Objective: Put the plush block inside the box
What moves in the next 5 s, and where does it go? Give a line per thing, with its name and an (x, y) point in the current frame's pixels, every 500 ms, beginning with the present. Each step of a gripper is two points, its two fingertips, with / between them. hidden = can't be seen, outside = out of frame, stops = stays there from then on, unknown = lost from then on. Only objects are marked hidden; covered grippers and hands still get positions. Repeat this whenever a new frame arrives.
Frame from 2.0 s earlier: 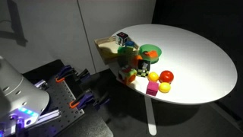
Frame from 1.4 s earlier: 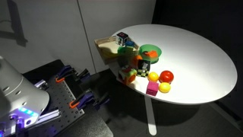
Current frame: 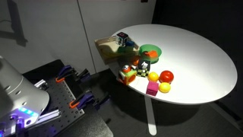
gripper: (143, 3)/(124, 1) (138, 22)/(123, 18) (137, 24)/(122, 19) (135, 34)/(120, 28) (133, 47)/(120, 40) (131, 54)/(119, 47) (128, 62)/(117, 54) (127, 68)/(117, 61) (127, 70)/(117, 63) (128, 71)/(118, 63) (130, 72)/(121, 65)

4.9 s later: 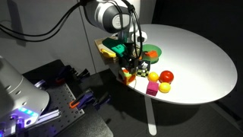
colorful plush block: (128, 75) (128, 75) (130, 75) (134, 74) (134, 68) (135, 59) (134, 51) (131, 47) (129, 44) (128, 43) (128, 41)
black checkered plush block: (143, 68) (143, 68) (143, 68) (146, 67) (147, 66) (148, 65) stops
gripper: (130, 72)/(121, 64) (131, 75)/(122, 68) (130, 73)/(126, 70) (130, 67)/(129, 66) (131, 61)/(130, 60) (133, 52)/(132, 52) (131, 43)/(130, 43) (127, 38)/(126, 38) (126, 38)/(126, 37) (126, 38)/(126, 38) (126, 34)/(125, 34)

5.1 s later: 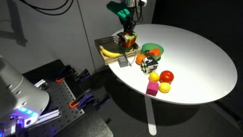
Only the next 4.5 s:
colorful plush block: (128, 39) (124, 34) (118, 31) (106, 41) (104, 44) stops
gripper: (125, 33)/(125, 32) (121, 28)/(120, 28) (115, 25)/(114, 25) (116, 26)/(110, 23) (123, 26)/(113, 22) (128, 28)/(117, 24) (131, 26)/(120, 22) (136, 18)/(123, 14) (136, 8)/(123, 4) (133, 3)/outside

